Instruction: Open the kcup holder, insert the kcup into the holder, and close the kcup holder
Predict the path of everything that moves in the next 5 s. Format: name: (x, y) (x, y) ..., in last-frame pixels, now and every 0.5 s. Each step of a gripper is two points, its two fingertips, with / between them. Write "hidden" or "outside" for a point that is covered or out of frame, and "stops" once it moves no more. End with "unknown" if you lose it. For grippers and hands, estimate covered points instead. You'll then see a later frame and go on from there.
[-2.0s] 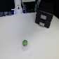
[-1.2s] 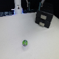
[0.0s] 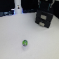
black k-cup drawer with grey handle: (44, 16) (44, 16) (44, 16) (44, 16) (44, 16) (44, 16) (44, 16) (44, 16) (44, 17) (44, 18) (43, 20)
robot gripper: (40, 8)/(48, 10) (41, 10)/(49, 13) (41, 15)/(49, 18) (40, 17)/(48, 20) (40, 18)/(47, 21) (41, 18)/(46, 20) (41, 18)/(46, 20) (41, 18)/(46, 20) (40, 19)/(46, 21) (40, 21)/(46, 24) (38, 24)/(45, 27)

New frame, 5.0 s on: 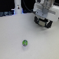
black k-cup drawer with grey handle: (43, 20) (43, 21) (43, 23) (43, 23) stops
robot gripper: (38, 24)/(45, 27) (37, 26)/(44, 30) (36, 29)/(44, 33) (34, 30)/(43, 37) (30, 32)/(37, 42) (26, 34)/(30, 47) (25, 37)/(27, 52) (24, 39)/(26, 54) (24, 40)/(26, 54) (24, 42)/(26, 52) (25, 43)/(26, 49)

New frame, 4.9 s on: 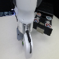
white k-cup with green lid: (25, 45) (26, 45) (30, 38) (37, 27) (42, 18) (47, 14) (50, 12) (51, 11) (49, 12) (47, 13) (46, 15)
robot gripper: (25, 43)/(26, 49) (25, 43)/(26, 49) (28, 35)/(31, 42) (35, 23)/(39, 31) (40, 15)/(45, 20) (44, 10)/(49, 15) (47, 9)/(53, 13) (47, 9)/(54, 12) (46, 10)/(52, 13) (44, 11)/(50, 14) (43, 13)/(48, 16)

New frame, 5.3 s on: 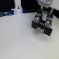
white k-cup with green lid: (45, 16) (44, 17) (44, 16) (44, 16) (43, 18) (43, 18) (43, 20) (43, 20) stops
robot gripper: (42, 14)/(47, 17) (42, 16)/(47, 18) (42, 15)/(47, 18) (41, 15)/(46, 17) (41, 16)/(46, 19) (41, 17)/(46, 19) (41, 18)/(47, 21) (41, 17)/(49, 20) (40, 15)/(51, 18) (39, 16)/(51, 20) (38, 21)/(51, 27)

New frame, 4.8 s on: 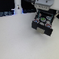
black k-cup drawer with grey handle: (43, 24) (43, 24) (43, 24) (43, 23) (43, 22) (43, 21) (43, 20) (44, 18) (44, 18) stops
robot gripper: (38, 19)/(51, 23) (38, 25)/(51, 32) (38, 30)/(50, 36) (38, 33)/(48, 35) (39, 32)/(48, 32) (42, 29)/(51, 29) (46, 27)/(54, 25) (48, 23)/(54, 21) (49, 21)/(55, 19) (49, 21)/(55, 19) (50, 20)/(56, 19)

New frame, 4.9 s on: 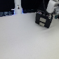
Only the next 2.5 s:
black k-cup drawer with grey handle: (44, 18) (44, 17) (44, 17) (44, 17) (44, 16) (44, 16)
robot gripper: (50, 21)/(56, 19) (50, 20)/(56, 18) (51, 19)/(56, 17) (51, 19)/(56, 17) (52, 19)/(56, 17) (52, 19)/(56, 17)

